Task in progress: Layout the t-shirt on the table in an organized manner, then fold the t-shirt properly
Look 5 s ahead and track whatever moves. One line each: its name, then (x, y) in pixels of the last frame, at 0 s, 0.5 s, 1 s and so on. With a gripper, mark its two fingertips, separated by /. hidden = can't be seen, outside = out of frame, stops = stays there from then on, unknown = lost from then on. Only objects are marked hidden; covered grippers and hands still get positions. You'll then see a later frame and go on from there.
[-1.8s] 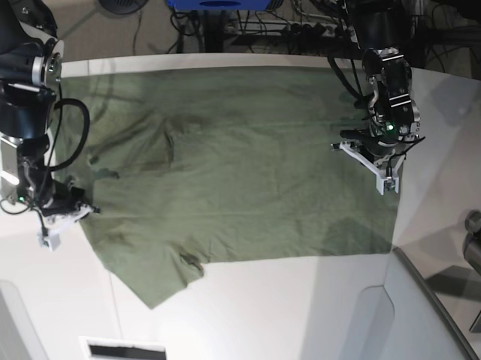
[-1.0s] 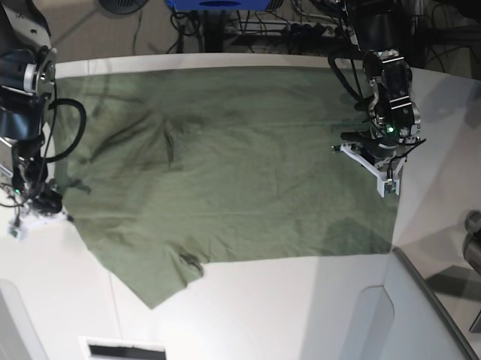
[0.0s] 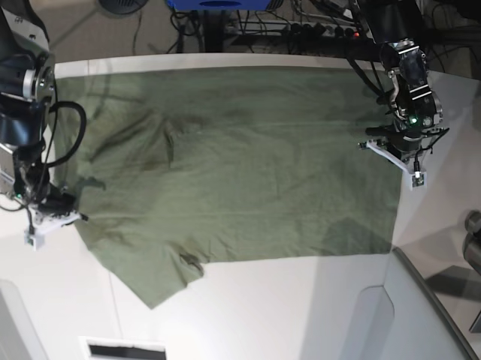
green t-shirt: (222, 168) (222, 168) (213, 166) (198, 164) (197, 164) (196, 164) (195, 164) stops
robot's left gripper: (395, 160)/(395, 160) (399, 152)/(398, 152) (395, 131)/(395, 131) (396, 132)/(396, 132) (396, 133)/(396, 133) (402, 162)/(402, 162) (412, 160)/(412, 160) (400, 189)/(400, 189) (391, 198)/(370, 207) (362, 211)/(362, 211) (369, 216)/(368, 216)
robot's right gripper: (73, 224)/(73, 224) (84, 192)/(84, 191) (75, 167)/(74, 167) (41, 158)/(41, 157) (33, 166)/(33, 166) (34, 234)/(20, 222) (45, 211)/(31, 203) (39, 205)/(38, 205) (39, 205)/(38, 205) (38, 209)/(37, 209) (34, 224)/(34, 224)

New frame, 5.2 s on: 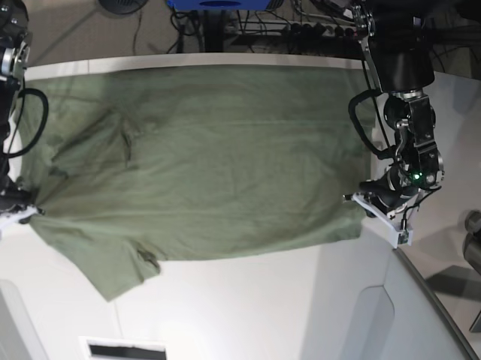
green t-shirt: (190, 163) (190, 160) (191, 157) (191, 157) (191, 157) (191, 157) (191, 157) (192, 157) (192, 151) stops
robot's left gripper: (372, 213)/(371, 214) (376, 195)/(376, 195) (382, 176)/(382, 176) (399, 193)/(374, 200) (366, 199)/(365, 199) (371, 201)/(371, 201) (370, 196)/(353, 201) (360, 199)/(359, 199) (362, 194)/(361, 194) (358, 161)/(356, 161) (359, 153)/(357, 152)
robot's right gripper: (31, 224)/(30, 224) (28, 199)/(28, 199) (29, 179)/(28, 179) (27, 186)/(27, 186) (27, 187)/(26, 187) (27, 187)/(26, 186) (27, 187)/(26, 187) (27, 187)/(27, 186) (28, 189)/(27, 189) (41, 187)/(36, 185) (52, 225)/(32, 217)

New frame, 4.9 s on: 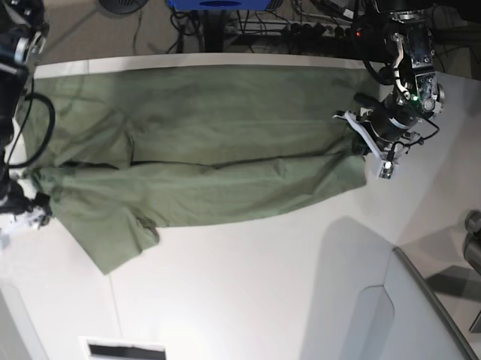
green t-shirt: (190, 148) (190, 148) (190, 148) (190, 148) (190, 148) (190, 148) (190, 148) (190, 148) (195, 155) (199, 161) (202, 163)
robot's left gripper: (358, 153)/(357, 152) (359, 152)/(357, 151) (359, 153)/(357, 153) (380, 161)/(365, 157) (426, 165)/(399, 164) (392, 179)/(369, 182) (372, 190)/(350, 193) (357, 193)/(356, 193) (357, 224)/(356, 224) (369, 267)/(368, 267) (371, 268)/(370, 268)
robot's right gripper: (49, 221)/(29, 212) (62, 213)/(43, 205) (54, 208)/(53, 208) (53, 208)/(52, 208) (53, 207)/(52, 207) (53, 205)/(52, 205) (53, 205)/(52, 205) (53, 205)/(52, 205) (50, 223)/(49, 223) (42, 245)/(41, 245) (45, 247)/(44, 246)

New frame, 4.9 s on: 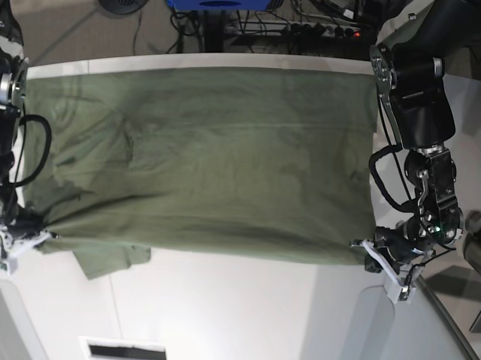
green t-shirt: (201, 164) (202, 158) (203, 154) (203, 154) (203, 154) (203, 154) (203, 154) (203, 154) (204, 155) (207, 158) (206, 160)
robot's left gripper: (372, 270)/(371, 270) (371, 261)/(370, 261) (366, 248)/(365, 248) (367, 248)/(366, 248) (367, 244)/(366, 243) (367, 244)/(366, 244) (367, 244)/(366, 244) (368, 244)/(366, 244) (367, 244)/(366, 244) (377, 261)/(376, 261) (383, 262)/(382, 262)
robot's right gripper: (43, 246)/(42, 246) (50, 221)/(49, 221) (70, 204)/(62, 202) (46, 225)/(27, 224) (54, 212)/(36, 212) (70, 205)/(51, 204) (72, 211)/(53, 212) (74, 212)/(55, 214) (64, 209)/(63, 209) (62, 245)/(61, 245) (63, 262)/(61, 262)

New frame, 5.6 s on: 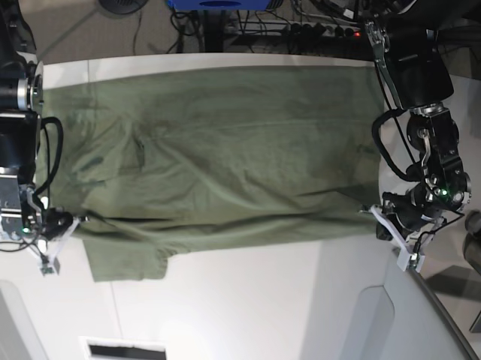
green t-shirt: (204, 162) (202, 152) (199, 142) (197, 133) (197, 132) (197, 131) (197, 130) stops
robot's left gripper: (382, 241)/(381, 241) (388, 215)/(387, 215) (390, 191)/(389, 191) (385, 163)/(384, 162) (388, 153)/(386, 152) (387, 145)/(386, 144) (392, 145)/(391, 145) (391, 142)/(390, 141) (387, 128)/(386, 127) (383, 130)/(369, 123) (376, 146)/(375, 145)
robot's right gripper: (67, 238)/(65, 239) (53, 232)/(52, 232) (43, 204)/(42, 205) (53, 174)/(51, 174) (60, 163)/(59, 163) (49, 164)/(48, 164) (44, 163)/(43, 163) (45, 161)/(44, 161) (42, 161)/(41, 161) (45, 160)/(36, 161) (36, 192)/(36, 192)

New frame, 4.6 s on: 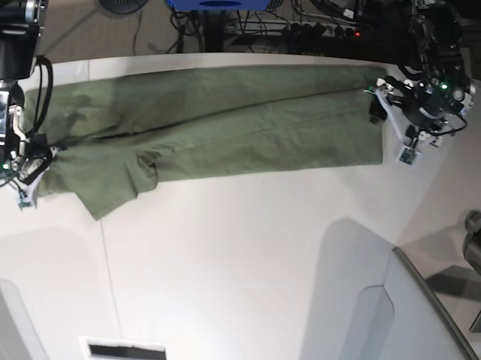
robot's left gripper: (400, 135)/(372, 122) (364, 142)/(363, 142) (354, 129)/(354, 129) (354, 132)/(354, 132) (360, 149)/(360, 149) (362, 153)/(362, 153) (361, 139)/(361, 139) (362, 139)/(362, 139) (363, 141)/(363, 141) (365, 142)/(365, 142) (367, 137)/(367, 137)
robot's right gripper: (47, 160)/(33, 162) (49, 190)/(49, 190) (53, 185)/(53, 185) (37, 194)/(37, 194) (42, 209)/(41, 209) (35, 221)/(35, 221) (72, 228)/(61, 228) (106, 218)/(86, 219) (97, 215)/(97, 215) (85, 196)/(85, 196) (76, 151)/(75, 151)

